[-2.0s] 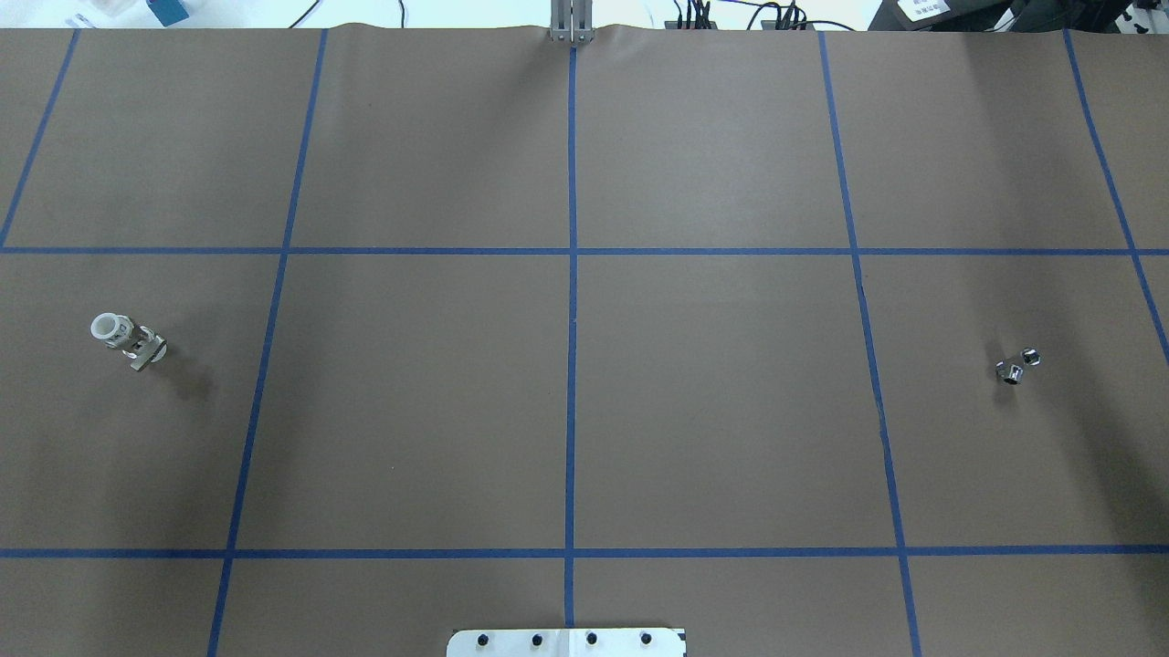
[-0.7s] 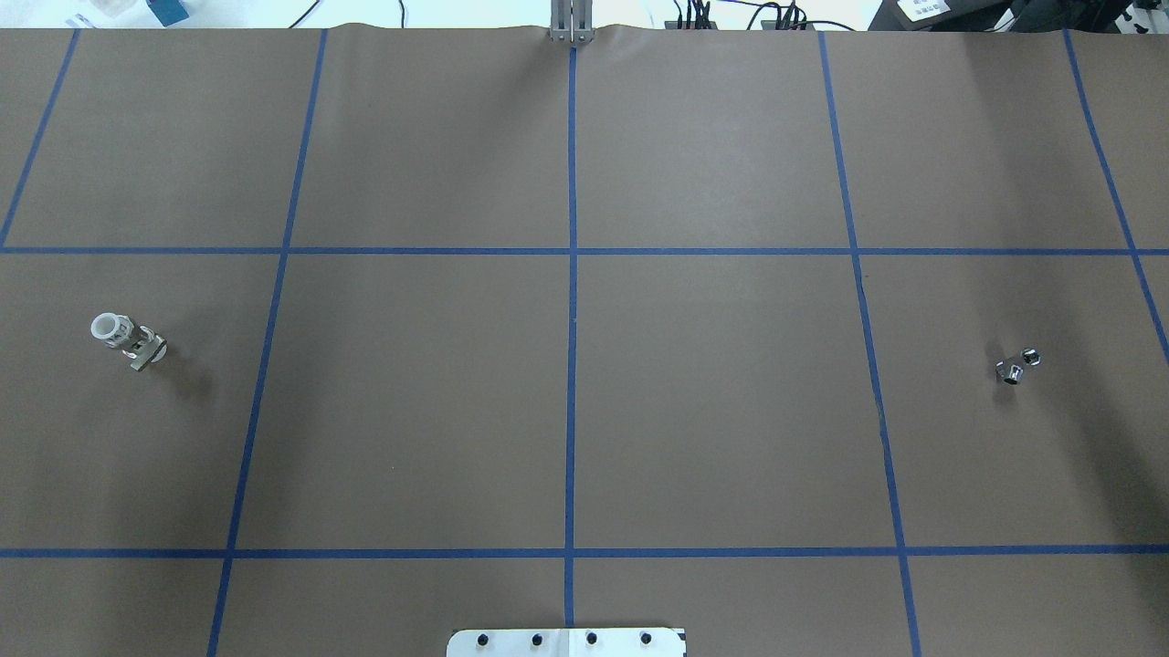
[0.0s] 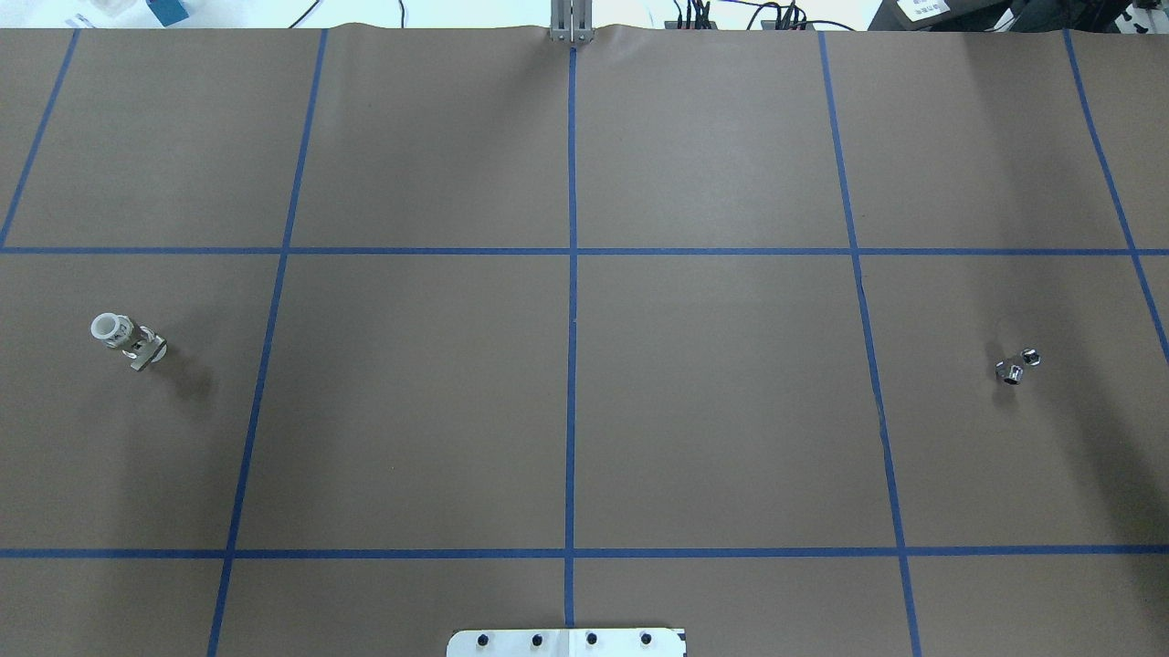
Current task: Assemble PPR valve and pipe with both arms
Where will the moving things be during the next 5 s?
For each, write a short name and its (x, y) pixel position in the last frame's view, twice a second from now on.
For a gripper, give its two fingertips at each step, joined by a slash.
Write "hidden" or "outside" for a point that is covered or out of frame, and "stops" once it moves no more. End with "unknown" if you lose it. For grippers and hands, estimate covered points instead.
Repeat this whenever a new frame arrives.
white PPR valve with metal handle: (130, 341) (130, 341) (130, 341) (130, 341) (130, 341) (136, 343) (149, 348) (237, 302) (397, 272) (546, 262) (577, 265)
robot's left gripper: outside outside/(69, 281) (65, 310)/(138, 312) (71, 320)/(140, 321) (76, 322)/(141, 323) (102, 324)/(130, 324) (115, 330)/(142, 329) (195, 282)/(224, 278) (374, 267)/(404, 261) (538, 245)/(566, 240) (566, 243)/(593, 239)

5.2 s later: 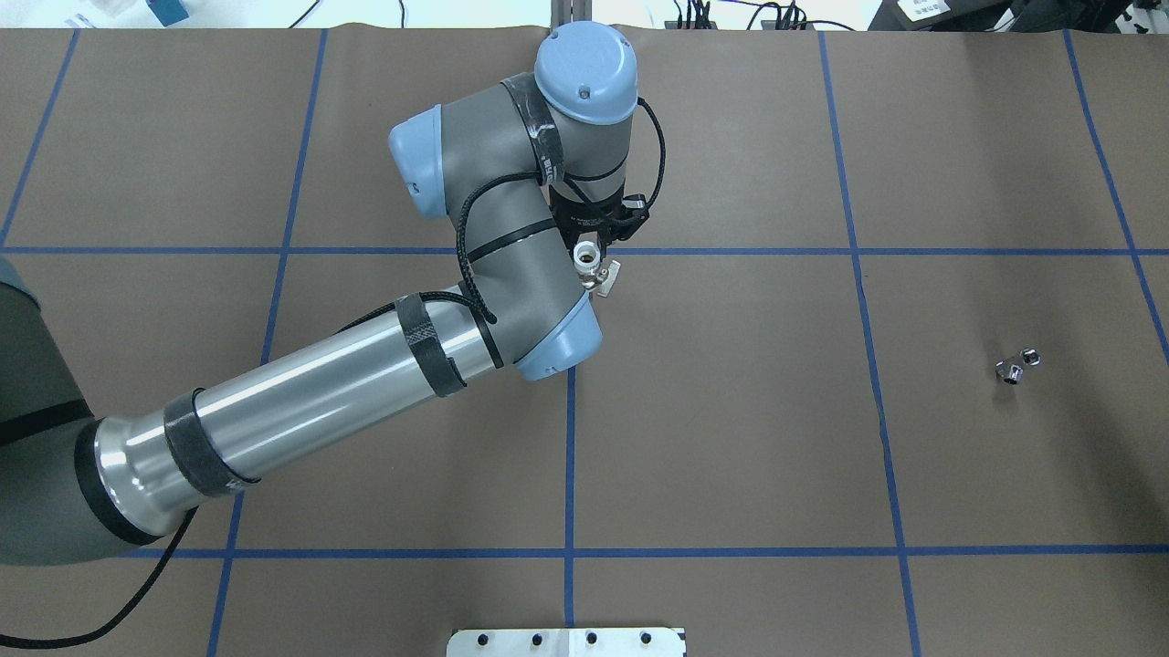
robot's left gripper: (570, 253)/(597, 249) (565, 259)/(591, 255) (559, 258)/(585, 254) (553, 258)/(586, 254) (531, 245)/(594, 237) (383, 267)/(453, 263) (177, 266)/(250, 275) (147, 265)/(221, 275) stops
robot's right gripper: outside outside outside outside outside (1068, 292)/(1136, 292) (1015, 352)/(1077, 349) (1008, 361)/(1068, 357) (1002, 357)/(1057, 354) stops

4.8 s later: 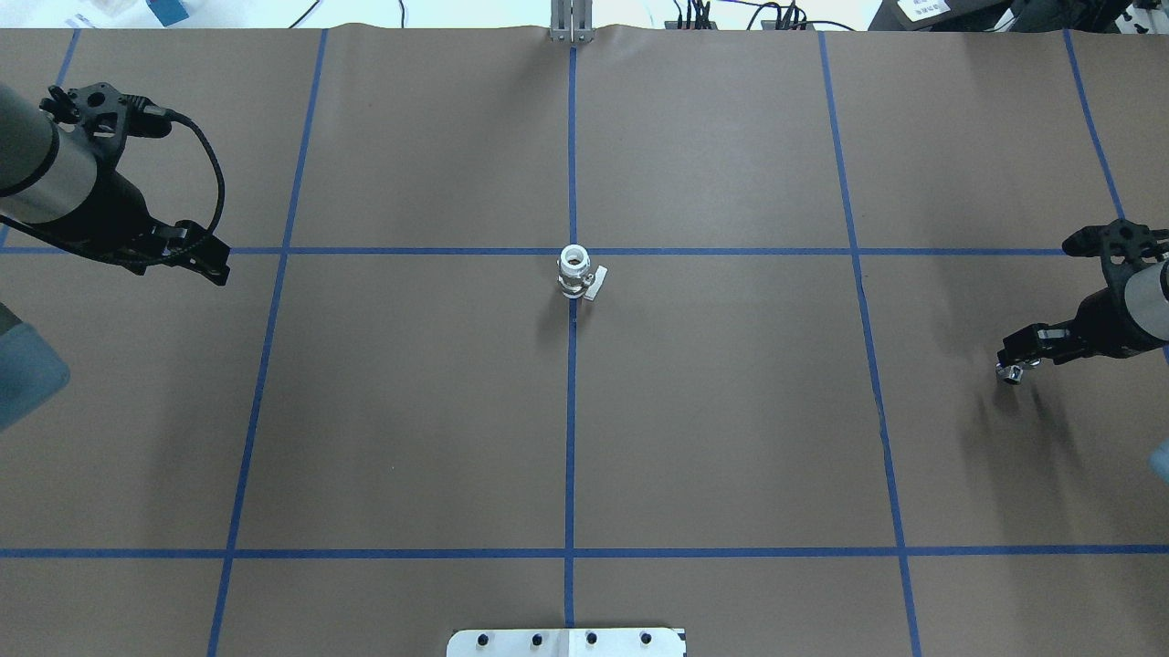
small chrome pipe fitting: (1016, 367) (1015, 367) (1012, 364) (978, 328) (870, 244) (751, 226) (633, 208) (569, 204) (566, 230) stops
robot's left gripper: (148, 267)/(223, 277) (148, 267)/(223, 277) (149, 267)/(224, 277) (148, 267)/(224, 277) (135, 271)/(210, 282) (96, 271)/(170, 288) stops
robot's right gripper: (1001, 359)/(1051, 356) (1004, 362)/(1048, 360) (1012, 362)/(1030, 360) (987, 333)/(1005, 332) (866, 246)/(886, 247) (696, 188)/(717, 193) (587, 196)/(607, 202) (563, 204)/(584, 211) (559, 229)/(580, 235) stops

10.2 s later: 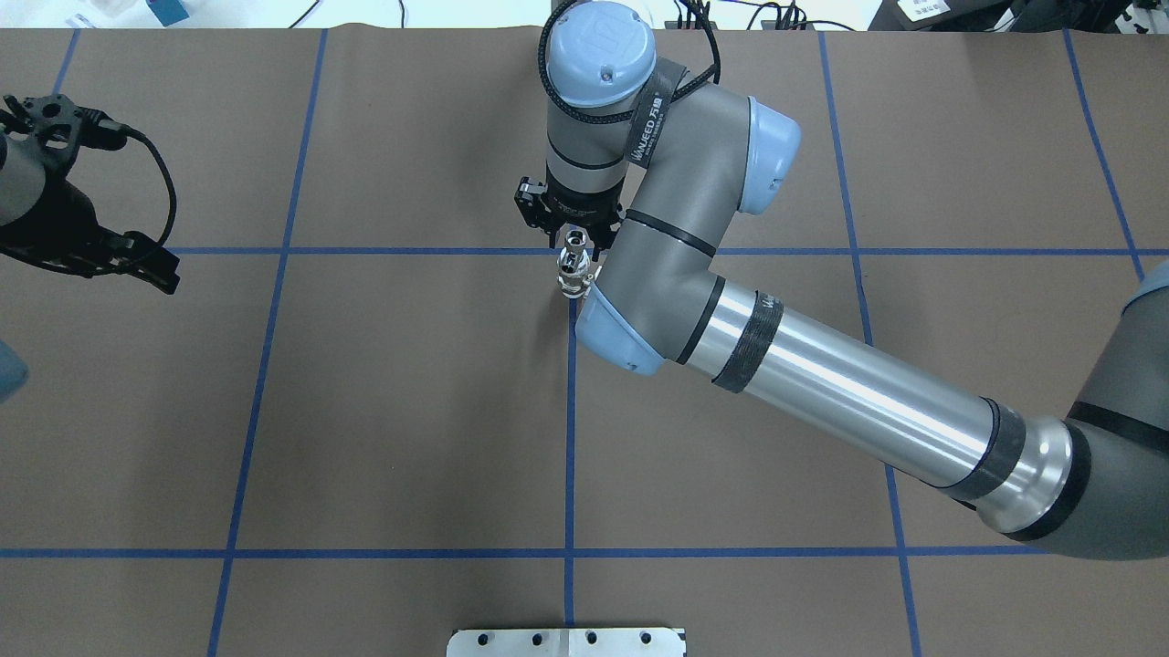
robot's left gripper: (96, 270)/(172, 286) (97, 270)/(172, 285) (89, 264)/(165, 279) (32, 242)/(109, 259) outside outside outside outside outside outside outside
robot's right gripper: (556, 243)/(596, 255) (543, 231)/(606, 250) (641, 207)/(713, 229) (823, 193)/(895, 198) (991, 192)/(1063, 188) (1114, 189)/outside (1153, 202)/outside (1159, 201)/outside outside stops

